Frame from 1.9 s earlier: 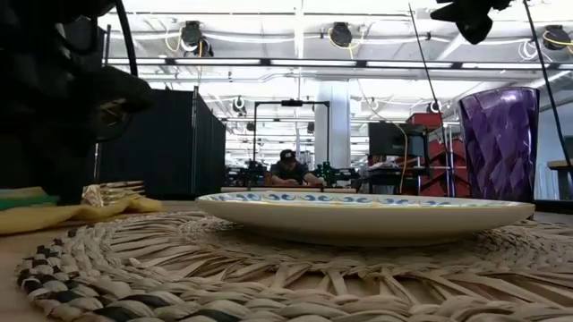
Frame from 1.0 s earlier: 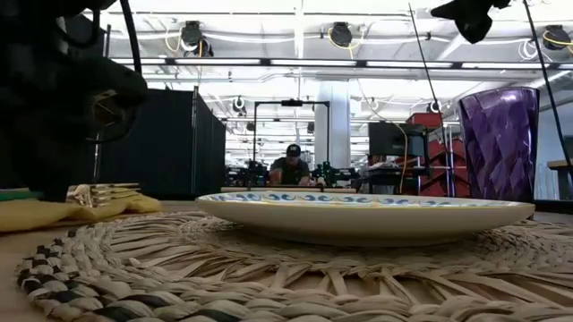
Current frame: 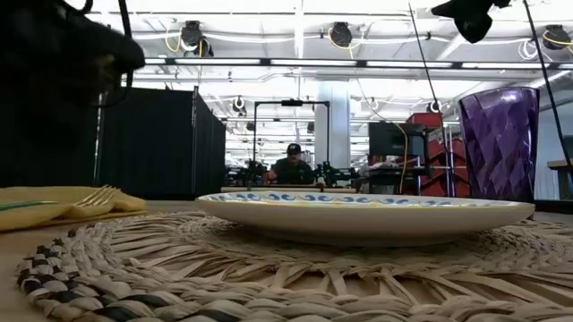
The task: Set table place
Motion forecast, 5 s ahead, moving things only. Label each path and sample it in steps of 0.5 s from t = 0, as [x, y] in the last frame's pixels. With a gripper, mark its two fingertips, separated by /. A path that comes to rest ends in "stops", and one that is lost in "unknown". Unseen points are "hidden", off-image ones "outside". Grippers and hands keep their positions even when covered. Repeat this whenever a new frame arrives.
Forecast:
gold fork with green handle: [61, 201] [61, 201] [60, 201] [57, 203] [62, 204] [63, 205] [61, 207] [63, 208] [84, 186] [96, 177] [96, 187]
yellow cloth napkin: [64, 207] [64, 207] [64, 206] [62, 206] [64, 210] [64, 211] [65, 212] [70, 211] [75, 194] [76, 189] [75, 198]
left gripper: [47, 181]/[9, 174] [28, 184]/[4, 177] [11, 188]/[0, 181] [8, 197]/[0, 191] [10, 187]/[0, 182] [42, 182]/[16, 177] [65, 201]/[34, 196] [73, 211]/[50, 207] [95, 187]/[80, 184] [109, 178]/[96, 174] [107, 188]/[95, 184]
right gripper: [432, 12]/[433, 9] [432, 12]/[433, 9] [432, 12]/[433, 9] [432, 13]/[434, 10] [432, 13]/[434, 10] [433, 12]/[435, 8] [435, 12]/[436, 9] [439, 20]/[445, 8] [441, 24]/[450, 6] stops

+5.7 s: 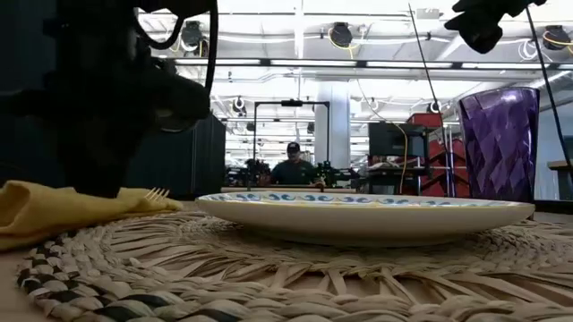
gold fork with green handle: [95, 200] [95, 200] [96, 200] [96, 200] [103, 199] [105, 180] [88, 158] [76, 161] [72, 170] [78, 183] [88, 193]
left gripper: [106, 202]/[93, 199] [108, 202]/[92, 198] [110, 202]/[90, 197] [111, 202]/[90, 197] [112, 199]/[97, 195] [118, 184]/[110, 180] [109, 161]/[101, 157] [82, 164]/[79, 160] [74, 173]/[79, 168] [78, 186]/[84, 181] [86, 197]/[92, 192]
right gripper: [444, 27]/[452, 9] [444, 27]/[452, 9] [444, 27]/[452, 9] [444, 27]/[452, 9] [444, 27]/[452, 9] [444, 27]/[452, 9] [446, 24]/[455, 6] [449, 23]/[459, 4] [445, 36]/[453, 19] [423, 72]/[427, 58] [413, 69]/[417, 54]

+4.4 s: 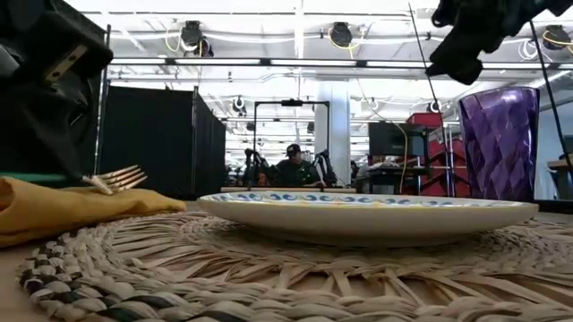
gold fork with green handle: [75, 181] [88, 191] [88, 199] stops
left gripper: [75, 183]/[81, 179] [88, 196]/[93, 191] [81, 202]/[88, 197] [72, 201]/[100, 193] [79, 185]/[114, 171] [109, 146]/[131, 121] [125, 159]/[149, 136] [201, 6]/[197, 2] [209, 32]/[216, 21] [214, 51]/[221, 41] [219, 69]/[225, 60]
right gripper: [425, 72]/[430, 59] [413, 69]/[416, 55] [413, 67]/[417, 52] [413, 67]/[417, 52] [413, 67]/[417, 52] [413, 66]/[416, 52] [410, 61]/[415, 46] [350, 41]/[352, 28] [299, 132]/[294, 124] [298, 159]/[291, 152] [297, 185]/[288, 180]

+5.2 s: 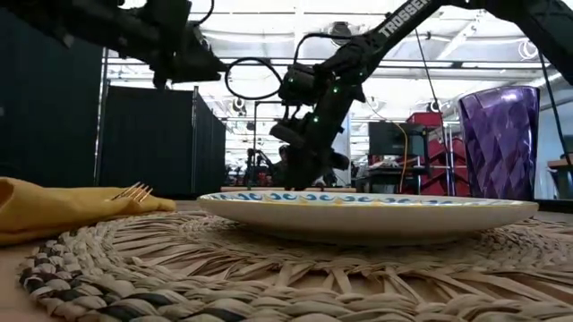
left gripper: [221, 77]/[227, 68] [223, 80]/[229, 70] [223, 80]/[229, 70] [225, 74]/[230, 64] [226, 69]/[232, 58] stops
right gripper: [296, 196]/[287, 191] [304, 202]/[294, 199] [304, 202]/[296, 199] [304, 194]/[297, 191] [304, 185]/[297, 182] [307, 188]/[300, 185] [312, 197]/[303, 194] [316, 198]/[301, 194] [316, 203]/[302, 199] [314, 201]/[308, 199] [316, 186]/[311, 185]

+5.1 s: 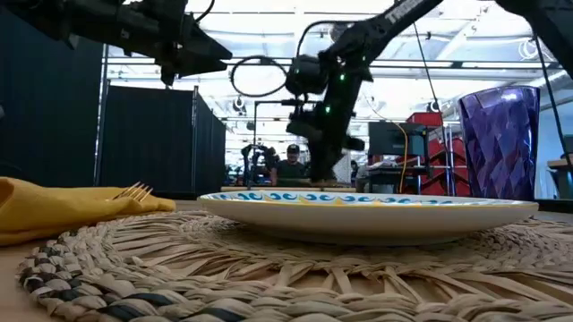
gold table knife: [321, 183] [347, 131] [366, 48] [424, 49] [492, 73] [532, 142] [515, 196] [524, 223] stops
right gripper: [316, 183]/[312, 182] [344, 130]/[338, 128] [366, 50]/[359, 48] [430, 50]/[422, 48] [505, 71]/[496, 69] [530, 146]/[519, 144] [536, 199]/[526, 196] [545, 225]/[535, 223] [546, 226]/[535, 223] [555, 222]/[530, 220] [552, 192]/[512, 192]

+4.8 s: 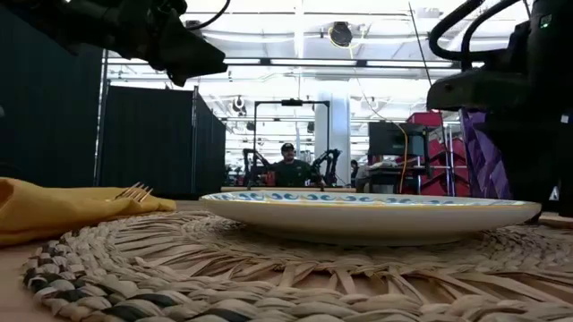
left gripper: [227, 69]/[225, 55] [227, 69]/[225, 55] [227, 68]/[225, 54] [218, 47]/[215, 33] [191, 25]/[187, 11] [180, 17]/[176, 3] stops
right gripper: [568, 216]/[525, 216] [528, 156]/[492, 156] [393, 122]/[367, 116] [309, 125]/[290, 118] [285, 170]/[268, 165] [275, 189]/[257, 185] [274, 191]/[254, 189] [279, 197]/[256, 193] [280, 202]/[262, 199] [275, 191]/[269, 189] [272, 144]/[266, 142]

